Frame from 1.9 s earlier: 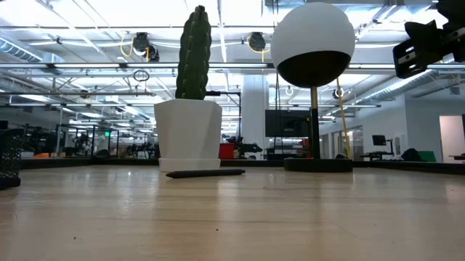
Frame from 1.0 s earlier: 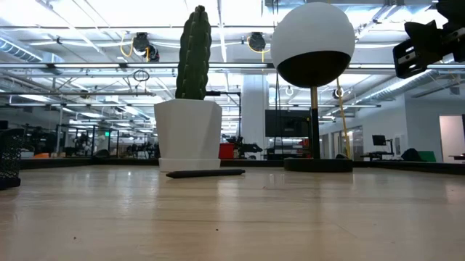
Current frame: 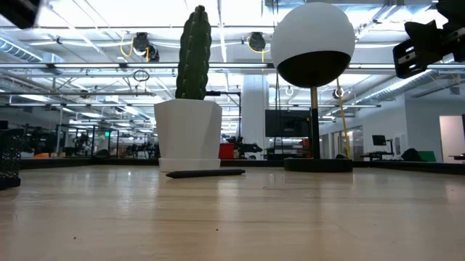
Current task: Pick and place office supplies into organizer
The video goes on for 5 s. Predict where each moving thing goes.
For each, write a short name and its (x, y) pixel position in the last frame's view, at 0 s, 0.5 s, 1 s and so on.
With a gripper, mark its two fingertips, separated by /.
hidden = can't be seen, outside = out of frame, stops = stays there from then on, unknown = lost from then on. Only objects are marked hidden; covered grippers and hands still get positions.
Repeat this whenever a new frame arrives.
black pen: (206, 173) (206, 173) (206, 173) (206, 173) (206, 173) (209, 173) (224, 175) (203, 164) (217, 63) hidden hidden
robot's left gripper: outside (198, 52)/(202, 35) (224, 107)/(234, 95) (238, 146)/(249, 146) (234, 154)/(245, 154) (233, 181)/(243, 184) (257, 179)/(258, 179) (260, 158)/(260, 158) (253, 85)/(254, 84) outside outside

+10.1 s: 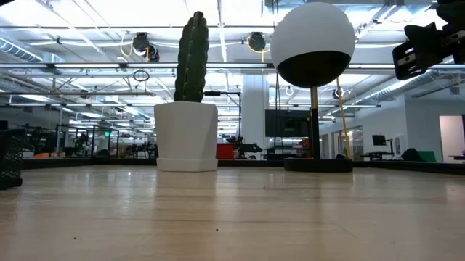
robot's left gripper: outside outside (98, 6)/(96, 4) (92, 30)/(89, 28) (94, 67)/(94, 67) (99, 82)/(96, 80) stops
robot's right gripper: (436, 24)/(408, 39) (436, 24)/(408, 39) (436, 24)/(408, 39) (436, 24)/(408, 39) (436, 24)/(408, 39) (436, 24)/(408, 39) (373, 50)/(365, 57) (356, 68)/(349, 73) (357, 78)/(351, 85) stops

